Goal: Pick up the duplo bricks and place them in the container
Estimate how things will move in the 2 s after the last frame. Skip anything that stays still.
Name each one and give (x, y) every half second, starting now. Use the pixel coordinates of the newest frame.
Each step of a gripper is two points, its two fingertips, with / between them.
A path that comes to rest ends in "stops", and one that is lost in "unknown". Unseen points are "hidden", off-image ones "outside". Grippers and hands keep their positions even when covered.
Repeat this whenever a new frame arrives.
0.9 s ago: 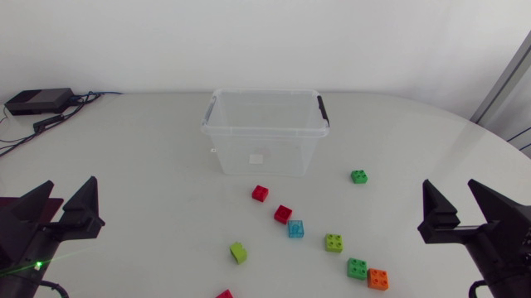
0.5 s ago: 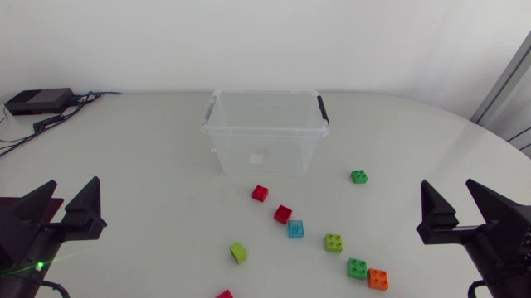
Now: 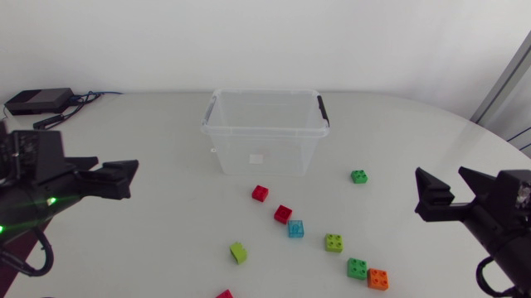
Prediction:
lime green curved duplo brick: (238, 252) (238, 252) (237, 242) (236, 232) (235, 222)
robot's left gripper: (102, 164)/(144, 168) (181, 219)/(207, 246) (219, 240)/(239, 268) (236, 250)/(245, 263) (233, 218)/(241, 229)
robot's right gripper: (410, 173)/(455, 173) (387, 177)/(425, 178) (370, 188)/(402, 185) (358, 185)/(389, 180) (352, 178)/(373, 175)

